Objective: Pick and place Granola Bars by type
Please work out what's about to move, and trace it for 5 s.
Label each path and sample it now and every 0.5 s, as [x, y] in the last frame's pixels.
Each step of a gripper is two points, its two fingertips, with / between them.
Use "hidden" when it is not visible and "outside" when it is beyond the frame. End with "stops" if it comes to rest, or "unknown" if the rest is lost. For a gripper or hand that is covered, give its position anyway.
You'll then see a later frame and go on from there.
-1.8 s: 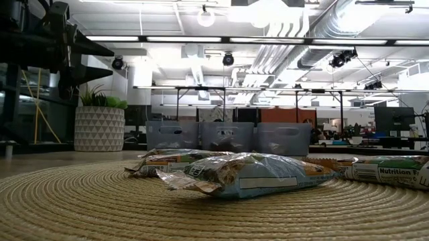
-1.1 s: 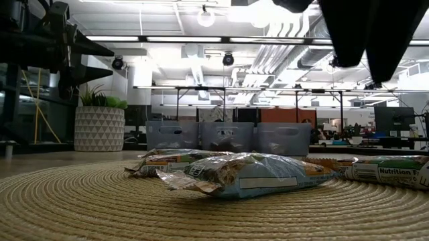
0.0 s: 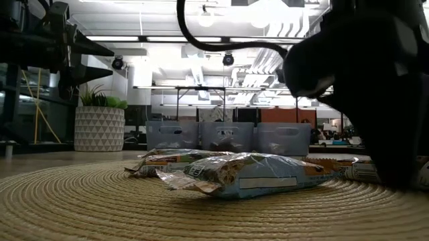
green and white granola bar: [389, 171] [390, 170] [389, 166] [365, 134] [294, 27] hidden hidden hidden hidden [274, 80] [282, 118]
green and orange granola bar: [184, 164] [178, 164] [169, 164] [156, 165] stops
light blue granola bar: [249, 175] [240, 176] [227, 176] [208, 175] stops
round woven placemat: [231, 197] [226, 197] [220, 197] [211, 197] stops
robot's right gripper: [399, 189]/[421, 178] [403, 211]/[420, 203] [403, 206]/[413, 201] [362, 154]/[367, 154] [259, 38]/[263, 43] outside outside outside [264, 3]/[267, 3] [264, 82]/[266, 83] [276, 122]/[278, 123]

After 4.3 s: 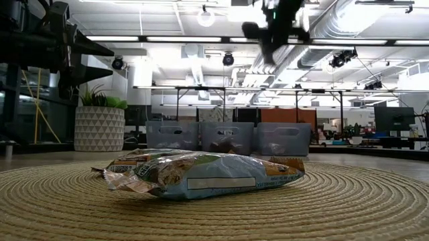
green and white granola bar: [269, 56] [280, 115] [284, 123] [287, 131] [287, 140] [287, 143] stops
robot's right gripper: [262, 54]/[265, 54] [271, 112]/[274, 113] [281, 129]/[283, 129] [282, 129]/[286, 130] [273, 125]/[277, 126] [230, 41]/[233, 49] outside outside [160, 55]/[171, 65] [157, 114]/[173, 121] [170, 150]/[185, 153]

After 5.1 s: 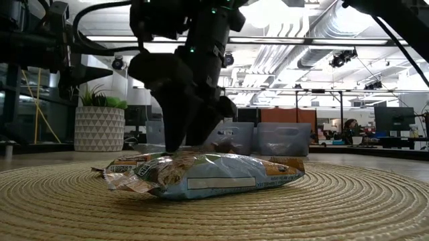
light blue granola bar: [174, 151] [170, 153] [164, 154] [158, 155] [154, 155] [153, 153] [138, 150] [82, 106] [17, 47] hidden hidden
robot's right gripper: [171, 154]/[186, 157] [168, 153]/[181, 154] [167, 154]/[176, 155] [150, 164]/[167, 166] [156, 167]/[166, 165] [156, 165]/[163, 164] [143, 159]/[151, 159] [91, 132]/[100, 137] outside outside outside

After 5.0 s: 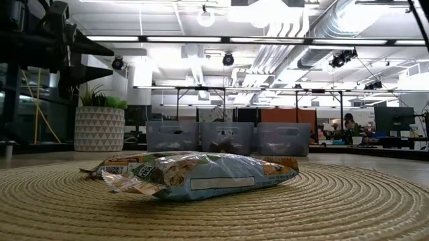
light blue granola bar: hidden hidden hidden [277, 69] [279, 100] [280, 124] [280, 124] [280, 127] [280, 134] [280, 139] [280, 139]
robot's right gripper: outside outside outside [269, 51]/[274, 51] [271, 113]/[276, 113] [273, 124]/[278, 125] [276, 125]/[281, 126] [273, 126]/[278, 127] [269, 135]/[277, 136] [243, 108]/[253, 114] [228, 10]/[232, 23]

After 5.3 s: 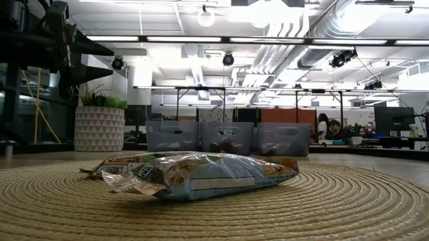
green and orange granola bar: [149, 165] [149, 165] [149, 165] [149, 165] [149, 165] [149, 165] [147, 166] [141, 166] [137, 165] [123, 145] [67, 75]
light blue granola bar: [204, 176] [204, 176] [204, 176] [204, 176] [204, 176] [204, 176] [203, 176] [197, 177] [192, 178] [191, 178] [188, 179]
robot's right gripper: outside outside [145, 6]/[146, 26] [179, 107]/[174, 112] [197, 143]/[189, 143] [183, 143]/[178, 141] [169, 158]/[165, 154] [161, 185]/[158, 175] [161, 185]/[159, 179] [148, 172]/[148, 169] [61, 49]/[68, 54]

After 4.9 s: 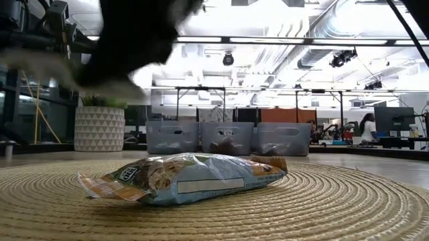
green and orange granola bar: [67, 75] hidden hidden hidden [276, 36] [266, 63] [264, 95] [272, 114] [286, 125] [287, 141] [287, 141]
robot's right gripper: [85, 88]/[90, 90] outside outside outside [269, 33]/[273, 32] [264, 67]/[267, 67] [258, 93]/[262, 93] [264, 120]/[268, 120] [278, 126]/[283, 126] [264, 118]/[275, 120] [231, 38]/[238, 48]

